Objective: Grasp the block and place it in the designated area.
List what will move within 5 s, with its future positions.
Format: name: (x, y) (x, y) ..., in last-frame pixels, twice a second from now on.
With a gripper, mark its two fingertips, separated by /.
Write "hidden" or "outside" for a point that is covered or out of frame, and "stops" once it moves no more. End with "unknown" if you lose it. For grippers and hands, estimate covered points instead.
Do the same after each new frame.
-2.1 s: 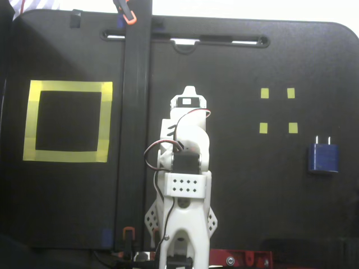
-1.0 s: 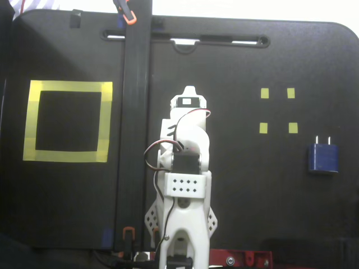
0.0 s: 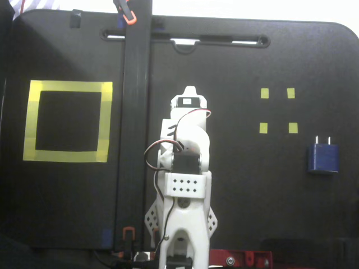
gripper: (191, 88)/(191, 88) (194, 47)/(194, 47) (201, 39)/(201, 39) (267, 64)/(267, 64) (318, 110)/(318, 110) (326, 127)/(326, 127) (319, 108)/(319, 108) (326, 139)/(326, 139) (340, 148)/(340, 148) (342, 148)/(342, 148) (344, 145)/(344, 145)

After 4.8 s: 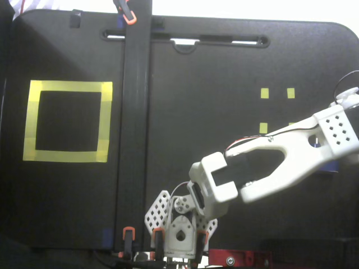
gripper: (343, 149)/(343, 149) (344, 141)/(344, 141) (341, 144)/(341, 144) (354, 144)/(291, 139) (354, 150)/(290, 146) (349, 157)/(290, 153) (345, 161)/(287, 157) (343, 162)/(300, 159) (339, 164)/(306, 162) (338, 167)/(310, 165) (334, 165)/(306, 163)

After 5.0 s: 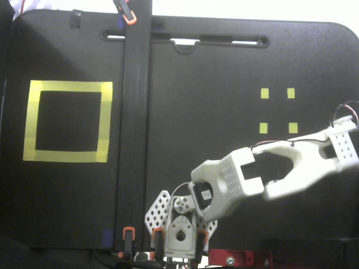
blue plug charger block: hidden hidden hidden hidden hidden (240, 62) (172, 53) (114, 72) (75, 96) (73, 104) (77, 114)
gripper: (334, 165)/(306, 163) (333, 152)/(305, 149) (333, 142)/(303, 137) (332, 139)/(302, 134) (306, 99)/(277, 91) (247, 61)/(220, 54) (174, 46)/(146, 40) (122, 66)/(93, 62) (91, 96)/(62, 95) (90, 100)/(61, 99) (94, 115)/(66, 115)

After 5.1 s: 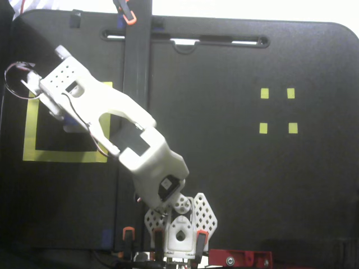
gripper: (93, 114)/(66, 114) (96, 118)/(70, 119) (98, 119)/(73, 120) (100, 118)/(52, 121) (101, 117)/(52, 119) (96, 107)/(42, 108) (98, 101)/(41, 101) (100, 102)/(86, 102) (99, 101)/(99, 101) (95, 105)/(95, 105) (103, 98)/(103, 98)

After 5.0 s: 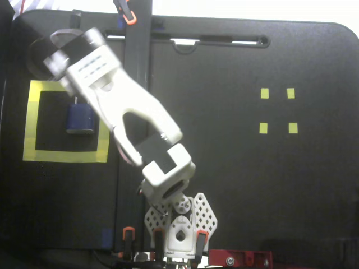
gripper: (103, 98)/(103, 98) (174, 65)/(174, 65) (199, 59)/(199, 59) (214, 16)/(214, 16) (209, 27)/(209, 27) (201, 47)/(201, 47) (194, 78)/(194, 78) (191, 88)/(191, 88) stops

